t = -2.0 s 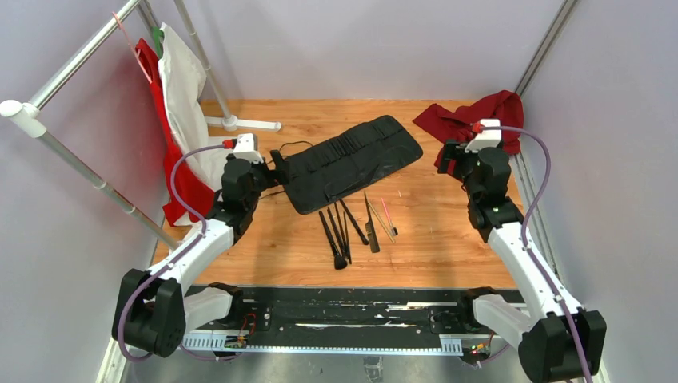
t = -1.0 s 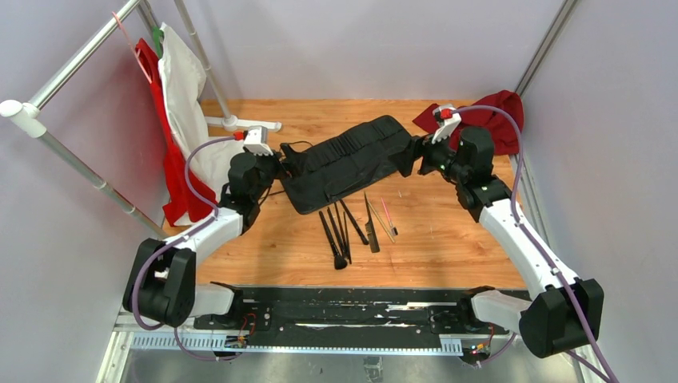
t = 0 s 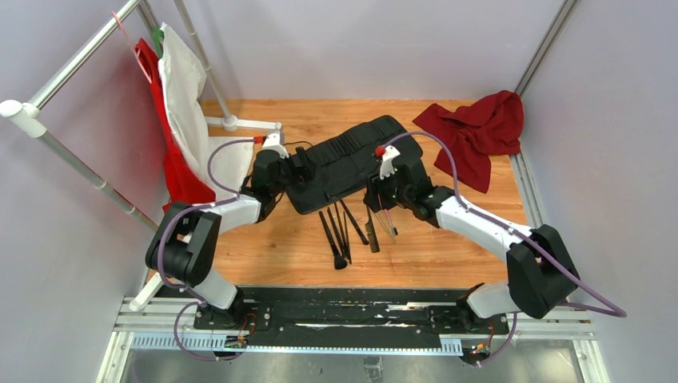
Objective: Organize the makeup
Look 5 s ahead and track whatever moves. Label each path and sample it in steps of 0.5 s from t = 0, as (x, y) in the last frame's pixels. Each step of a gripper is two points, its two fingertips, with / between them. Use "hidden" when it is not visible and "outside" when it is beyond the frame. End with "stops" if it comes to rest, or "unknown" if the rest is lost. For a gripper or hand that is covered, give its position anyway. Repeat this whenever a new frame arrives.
robot's right gripper: (364, 200)/(376, 194) (365, 209)/(374, 205) (363, 216)/(369, 213) (365, 219)/(372, 216) (366, 218)/(371, 216) (368, 216)/(370, 215) (369, 215)/(369, 215) (373, 217)/(373, 217) (371, 210)/(373, 209) (370, 219)/(378, 216) (369, 225)/(376, 222)

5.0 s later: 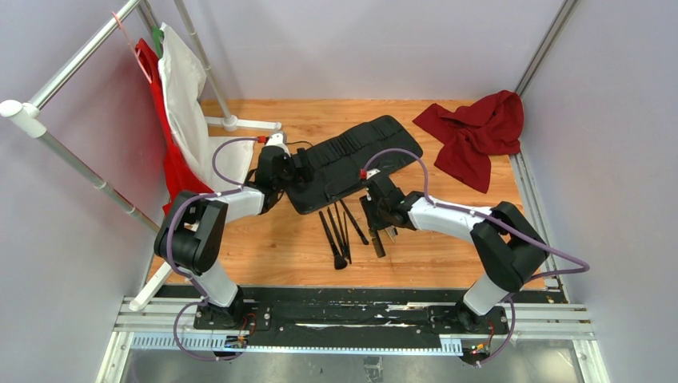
robot's left gripper: (290, 172)/(314, 168) (289, 172)/(314, 168) (289, 172)/(314, 168) (289, 172)/(314, 168) (289, 172)/(313, 168) (290, 173)/(314, 168) (294, 172)/(318, 169) (314, 164)/(336, 165) (347, 179)/(368, 185) (362, 186)/(381, 193) (372, 194)/(390, 200)
robot's right gripper: (369, 224)/(376, 222) (367, 223)/(372, 221) (369, 220)/(369, 220) (371, 211)/(371, 211) (368, 214)/(377, 210) (372, 234)/(383, 230) (372, 239)/(383, 234) (379, 241)/(390, 236) (387, 255)/(399, 251) (384, 259)/(395, 256) (382, 258)/(393, 256)

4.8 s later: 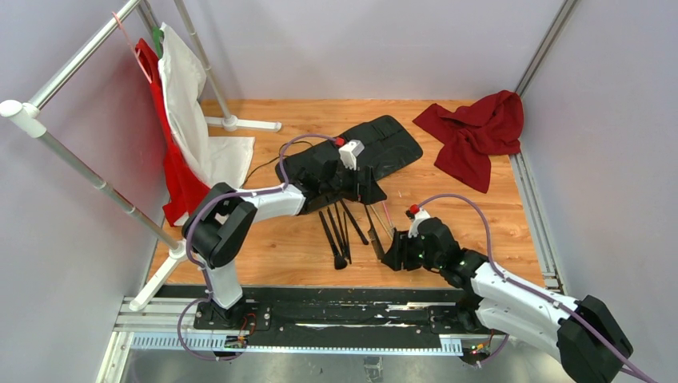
robot's left gripper: (369, 190)/(387, 196) (370, 201)/(388, 206) (371, 209)/(389, 213) stops
robot's right gripper: (382, 259)/(393, 257) (382, 256)/(393, 255) (381, 255)/(392, 253) (382, 255)/(393, 253) (383, 255)/(393, 254) (377, 257)/(386, 256) (375, 257)/(383, 257) (374, 256)/(381, 258) (373, 256)/(379, 258) (370, 255)/(376, 257) (368, 253)/(373, 256)

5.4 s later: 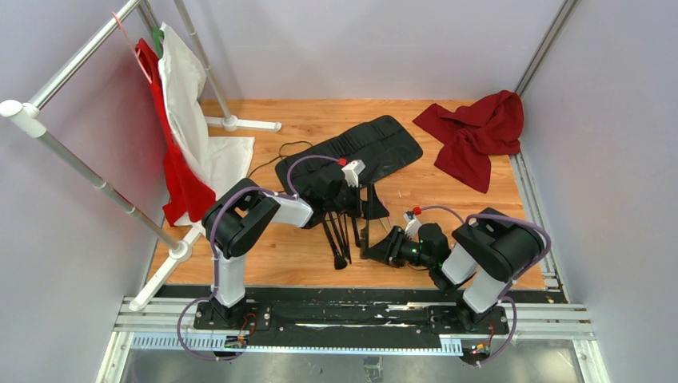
robot's right gripper: (365, 253)/(368, 255) (363, 253)/(365, 255) (361, 251)/(363, 253) (358, 249)/(360, 251) (358, 250)/(360, 252) (357, 250)/(359, 252) (354, 252)/(356, 254) (352, 253)/(354, 255) (353, 254)/(355, 256) (354, 254)/(356, 256) (358, 236)/(360, 238)

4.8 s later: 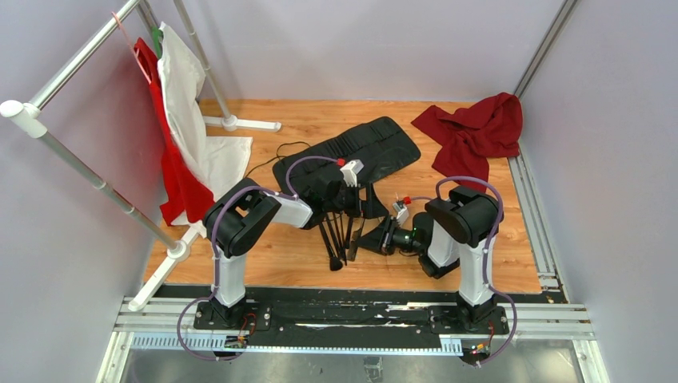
robot's left gripper: (373, 211)/(390, 213) (372, 209)/(389, 212) (374, 211)/(391, 213) (373, 210)/(390, 212) (372, 209)/(390, 211) (372, 199)/(390, 202) (366, 195)/(385, 198) (361, 192)/(381, 197) (360, 193)/(380, 198) stops
robot's right gripper: (357, 243)/(358, 245) (358, 235)/(360, 237) (367, 233)/(370, 234) (376, 233)/(383, 235) (395, 233)/(407, 234) (405, 247)/(419, 246) (404, 265)/(420, 263) (404, 274)/(420, 272) (407, 265)/(423, 263) (409, 250)/(426, 247) (408, 237)/(432, 234)

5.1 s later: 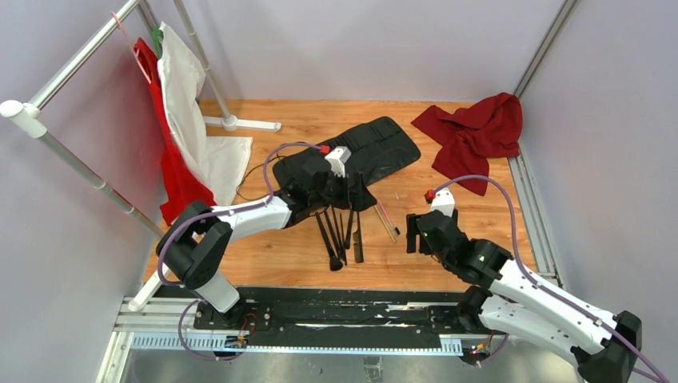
thin wooden makeup pencil: (383, 222) (383, 222) (383, 222) (383, 222) (383, 222) (383, 222) (383, 222) (383, 222) (380, 215) (364, 196) (339, 183)
robot's left gripper: (357, 196)/(378, 201) (362, 198)/(382, 203) (361, 198)/(383, 202) (344, 188)/(366, 189) (334, 184)/(355, 184) (329, 183)/(351, 183) (328, 182)/(350, 181) (326, 183)/(348, 182) (320, 185)/(341, 183) (305, 182)/(327, 176) (287, 178)/(308, 169)
robot's right gripper: (409, 233)/(434, 230) (410, 226)/(434, 224) (400, 223)/(420, 221) (384, 223)/(399, 220) (380, 222)/(389, 219) (378, 221)/(385, 219) (377, 223)/(384, 221) (379, 221)/(382, 220) (381, 219)/(381, 219) (366, 185)/(366, 185) (339, 172)/(339, 172)

